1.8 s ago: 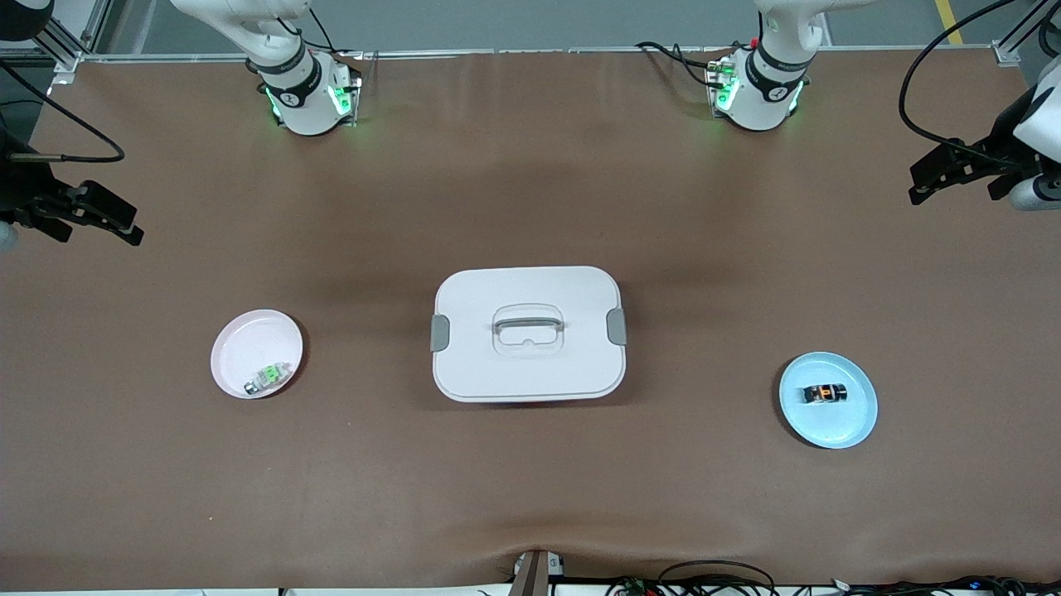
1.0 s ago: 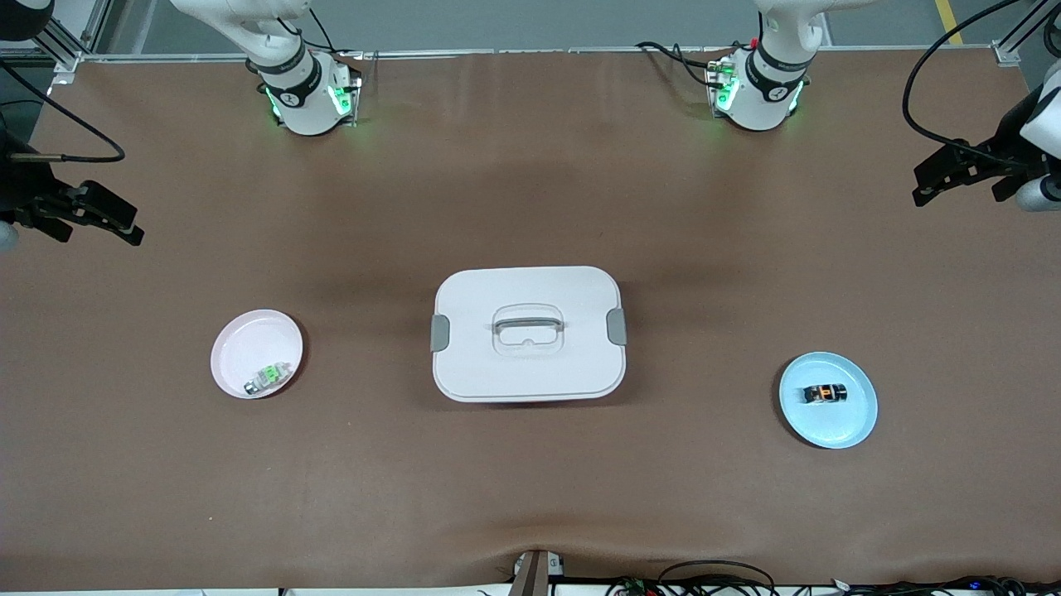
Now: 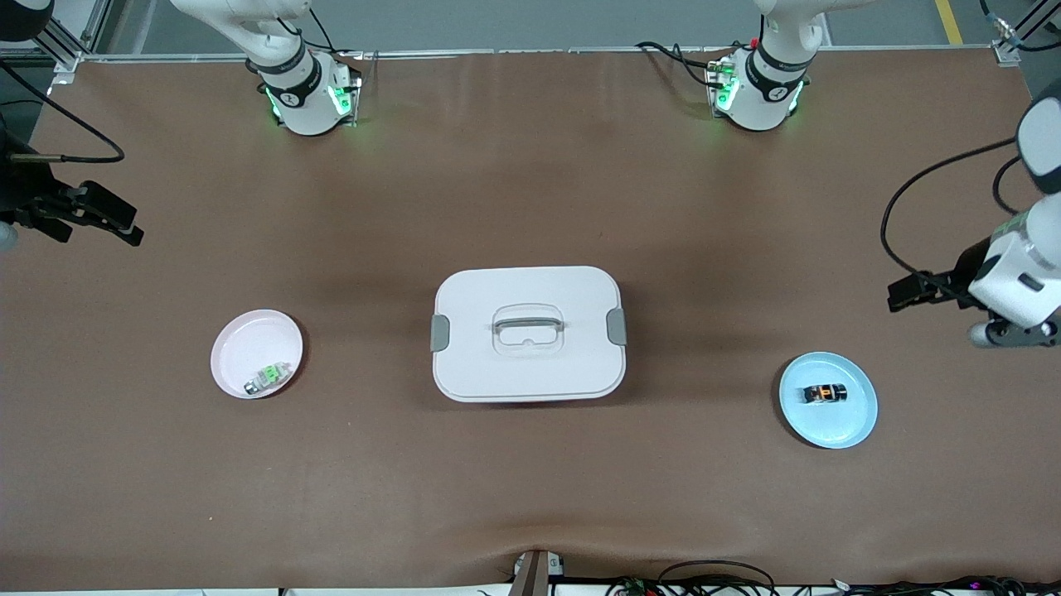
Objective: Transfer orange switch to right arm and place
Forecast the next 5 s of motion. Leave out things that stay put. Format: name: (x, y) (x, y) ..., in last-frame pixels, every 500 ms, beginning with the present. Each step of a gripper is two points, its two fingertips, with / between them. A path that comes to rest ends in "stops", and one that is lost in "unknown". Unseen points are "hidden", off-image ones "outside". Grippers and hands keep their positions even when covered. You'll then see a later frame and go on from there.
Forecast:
black and orange switch: (826, 394) (826, 394) (826, 394) (826, 394) (826, 394) (826, 394) (826, 394) (830, 396) (834, 398) (849, 392) (855, 369)
robot's left gripper: (894, 304)/(957, 301) (863, 351)/(919, 348) (834, 383)/(884, 382) (817, 399)/(864, 398) (814, 397)/(861, 398) (814, 397)/(860, 397) (807, 395)/(852, 394) (810, 395)/(844, 395) (814, 399)/(848, 398) (839, 400)/(877, 399) (841, 380)/(882, 379)
robot's right gripper: (72, 236)/(138, 240) (72, 236)/(138, 240) (72, 236)/(138, 240) (72, 237)/(138, 240) (72, 237)/(138, 240) (72, 237)/(138, 240) (73, 237)/(138, 240) (72, 238)/(138, 241) (71, 238)/(137, 242) (65, 246)/(130, 250) (70, 260)/(133, 266)

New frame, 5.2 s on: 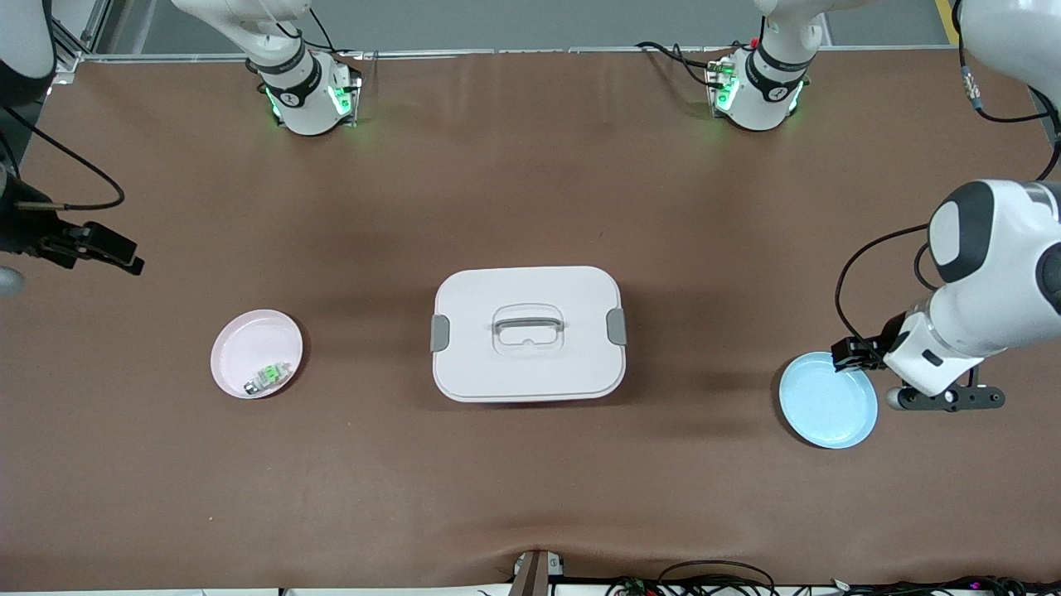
black and orange switch: (850, 354) (839, 320) (724, 262) (620, 230) (533, 241) (494, 244) (482, 243) (485, 247) stops
robot's left gripper: (839, 363)/(881, 362) (827, 325)/(869, 319) (715, 270)/(755, 257) (609, 233)/(645, 215) (522, 244)/(550, 217) (485, 251)/(507, 218) (476, 248)/(497, 215) (476, 252)/(497, 218) (480, 258)/(500, 224) stops
robot's right gripper: (77, 263)/(138, 269) (94, 275)/(153, 281) (114, 269)/(170, 273) (142, 263)/(189, 268) (216, 258)/(243, 264) (325, 242)/(342, 248) (385, 226)/(406, 228) (427, 231)/(448, 235) (462, 242)/(482, 249) (472, 248)/(493, 256) (482, 246)/(509, 248)

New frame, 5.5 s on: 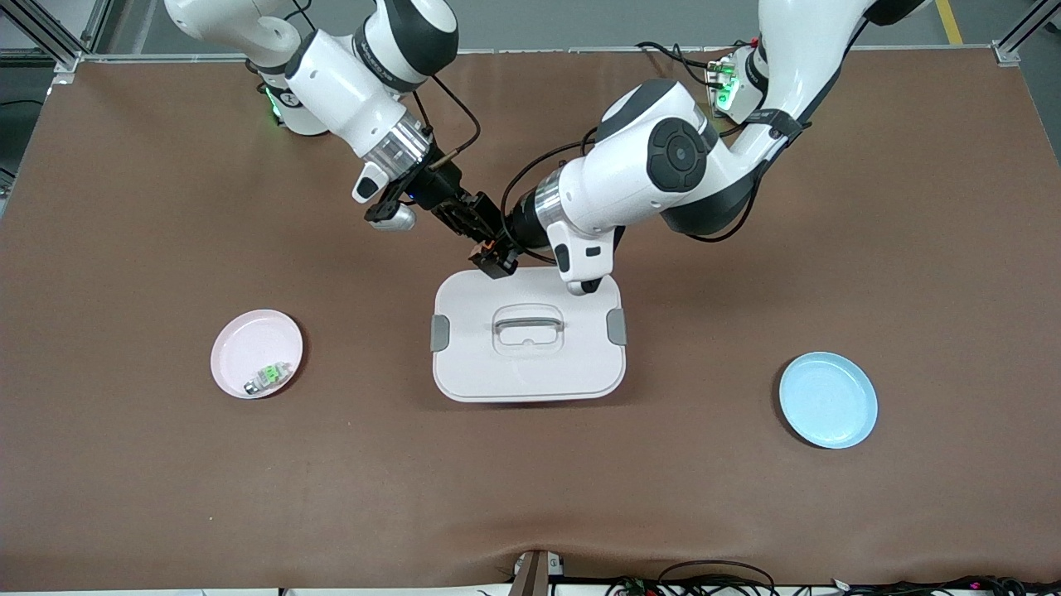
black and orange switch: (484, 252) (479, 248) (476, 247) (474, 248) (472, 250) (462, 258) (419, 284) (376, 297) (317, 299) (258, 301) (234, 309)
robot's left gripper: (479, 261)/(499, 227) (477, 259)/(497, 225) (476, 263)/(500, 222) (478, 269)/(505, 224) (529, 303)/(553, 256) (625, 327)/(654, 281) (785, 332)/(823, 294) (882, 317)/(934, 286) (928, 295)/(992, 273) (939, 248)/(1006, 231) (925, 216)/(995, 206)
robot's right gripper: (491, 248)/(513, 249) (500, 250)/(512, 251) (503, 250)/(512, 251) (509, 252)/(510, 252) (512, 257)/(512, 257) (501, 266)/(501, 266) (456, 288)/(456, 288) (414, 297)/(414, 297) (349, 292)/(349, 292) (280, 299)/(280, 299) (244, 309)/(244, 309)

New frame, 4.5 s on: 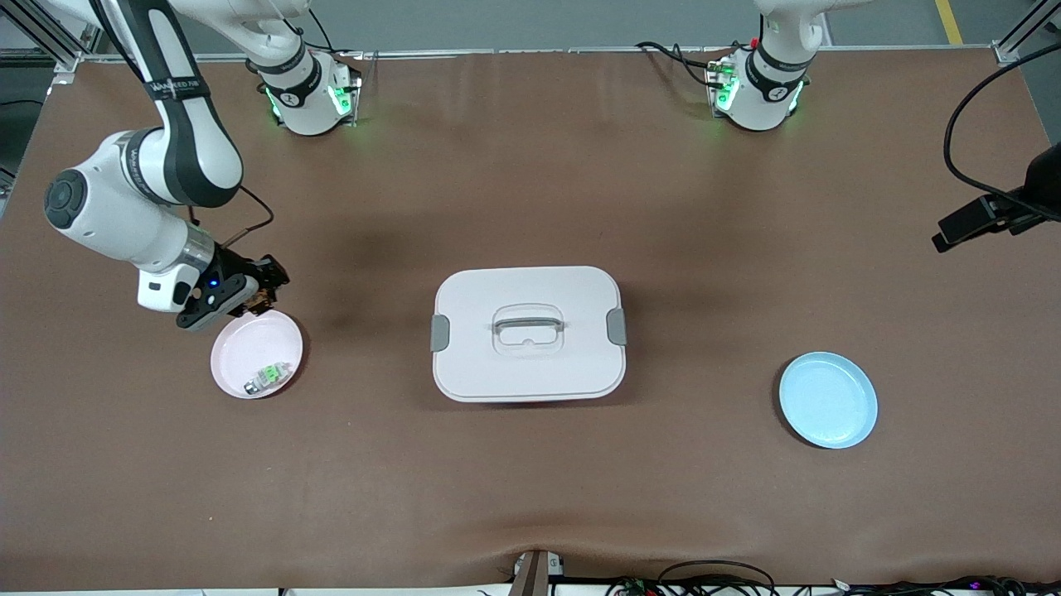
black and orange switch: (257, 301) (234, 309) (239, 321) (247, 332) (247, 337) stops
robot's left gripper: (939, 247)/(1006, 231) (926, 216)/(995, 206) (924, 212)/(993, 204) (928, 214)/(997, 204) (927, 215)/(996, 207) (923, 215)/(992, 207) (896, 212)/(966, 208) (884, 211)/(955, 208) stops
robot's right gripper: (279, 299)/(279, 299) (244, 309)/(244, 309) (246, 321)/(246, 321) (254, 330)/(254, 330) (250, 338)/(250, 338) (250, 342)/(250, 342) (249, 341)/(249, 341) (246, 351)/(251, 331) (242, 359)/(252, 318) (236, 355)/(247, 313) (225, 348)/(251, 307)

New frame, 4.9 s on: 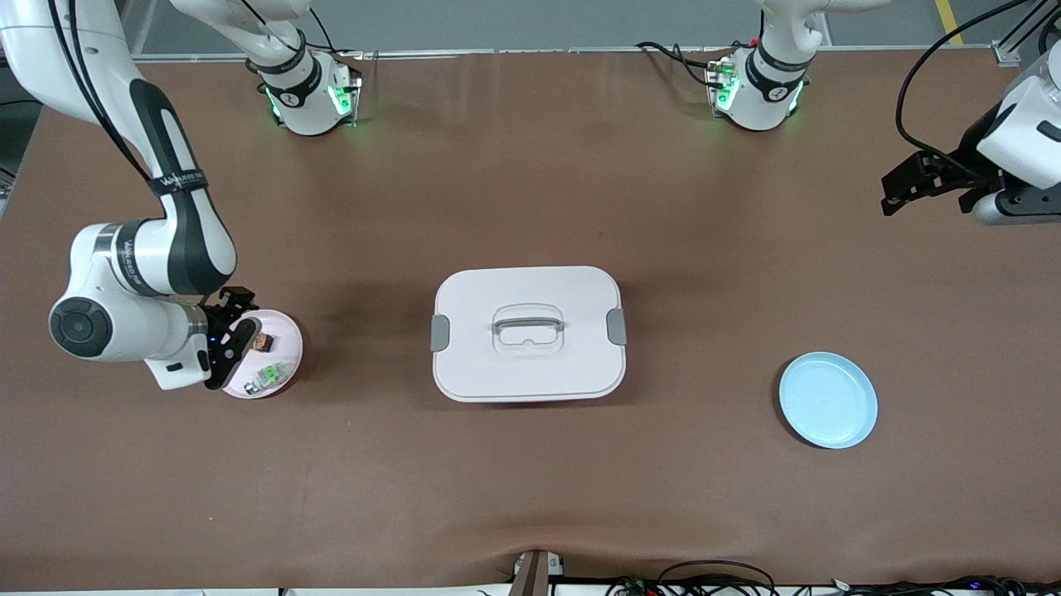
robot's right gripper: (227, 348)/(252, 307) (203, 335)/(247, 304) (149, 317)/(207, 308) (74, 314)/(137, 315) (48, 312)/(110, 315) (36, 264)/(98, 274) (50, 254)/(111, 265) (61, 246)/(121, 257) (65, 247)/(123, 257) (59, 236)/(118, 246) (56, 235)/(116, 245)

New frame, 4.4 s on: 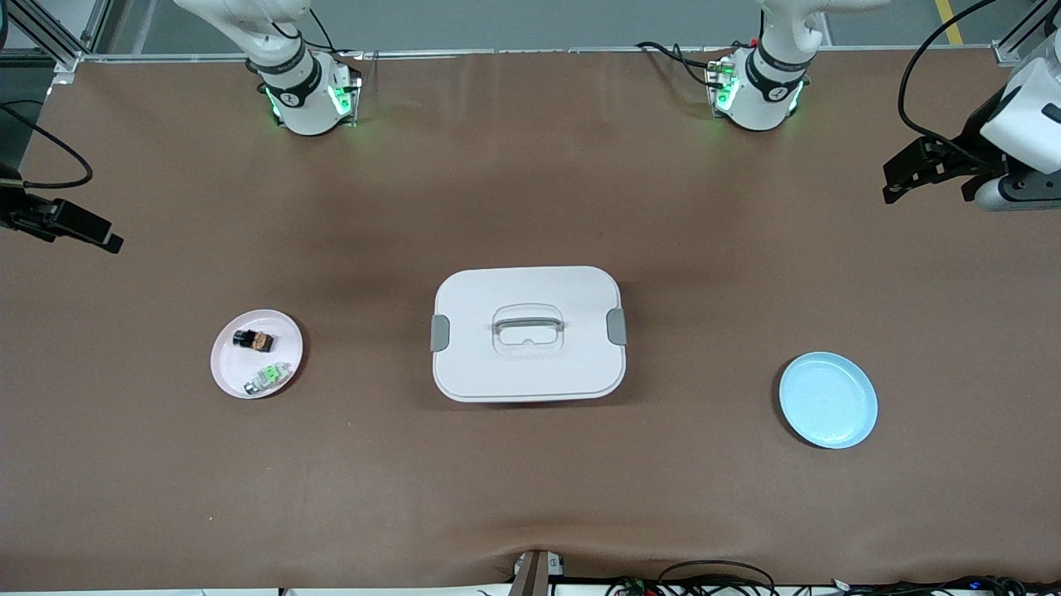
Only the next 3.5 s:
robot's right gripper: (59, 237)/(118, 247) (56, 235)/(115, 245) (68, 231)/(128, 239) (59, 226)/(122, 231) (54, 220)/(119, 225) stops

